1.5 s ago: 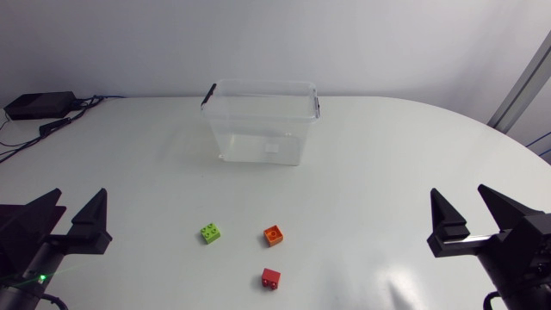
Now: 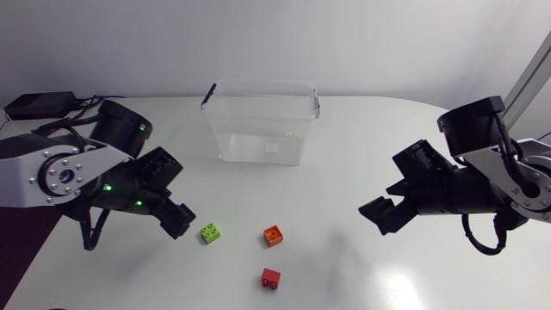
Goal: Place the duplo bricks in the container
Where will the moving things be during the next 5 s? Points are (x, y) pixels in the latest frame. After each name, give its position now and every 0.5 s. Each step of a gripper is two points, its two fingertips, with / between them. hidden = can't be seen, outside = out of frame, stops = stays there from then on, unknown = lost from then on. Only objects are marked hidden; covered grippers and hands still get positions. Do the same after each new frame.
green duplo brick: (210, 233) (210, 233) (209, 234) (203, 219) (199, 175) (214, 105) (237, 90) (234, 131) (238, 134) (242, 137) (242, 137)
red duplo brick: (270, 278) (270, 278) (270, 278) (270, 278) hidden (290, 242) (301, 201) (303, 150) (296, 122) (288, 95) (279, 109)
robot's left gripper: (169, 198)/(194, 223) (196, 221)/(210, 245) (208, 231)/(215, 246) (200, 219)/(204, 229) (196, 186)/(201, 195) (213, 107)/(222, 113) (235, 92)/(245, 96) (220, 76)/(247, 84) (233, 141)/(256, 167) (252, 185)/(269, 218) (257, 211)/(270, 246)
robot's right gripper: (357, 215)/(386, 196) (322, 255)/(343, 223) (307, 281)/(322, 243) (272, 294)/(286, 256) (270, 288)/(277, 267) (291, 254)/(295, 245) (300, 215)/(305, 208) (301, 162)/(306, 156) (298, 115)/(304, 111) (285, 103)/(292, 100) (284, 90)/(310, 82)

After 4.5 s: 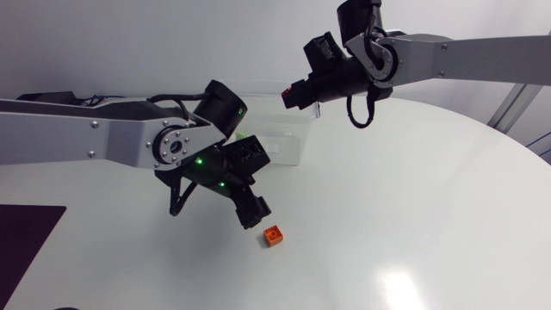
red duplo brick: (288, 95) (279, 109) (270, 123) (263, 134) hidden (263, 134) stops
orange duplo brick: (273, 235) (272, 236) (272, 236) hidden hidden (262, 110) (259, 121) (256, 132) (255, 139) stops
robot's left gripper: (252, 185)/(269, 218) (257, 211)/(270, 246) (264, 219)/(276, 250) (267, 231)/(274, 249) (266, 207)/(272, 219) (253, 112)/(263, 121) (245, 83)/(255, 88) (240, 75)/(263, 84) (169, 41)/(207, 52) (109, 44)/(159, 56) (49, 82)/(107, 92)
robot's right gripper: (285, 103)/(292, 100) (284, 90)/(310, 82) (345, 111)/(382, 100) (372, 140)/(412, 127) (410, 151)/(459, 141) (431, 173)/(485, 163) (443, 188)/(499, 181) (444, 195)/(499, 190) (444, 195)/(499, 191) (456, 174)/(514, 172) (456, 173)/(515, 171)

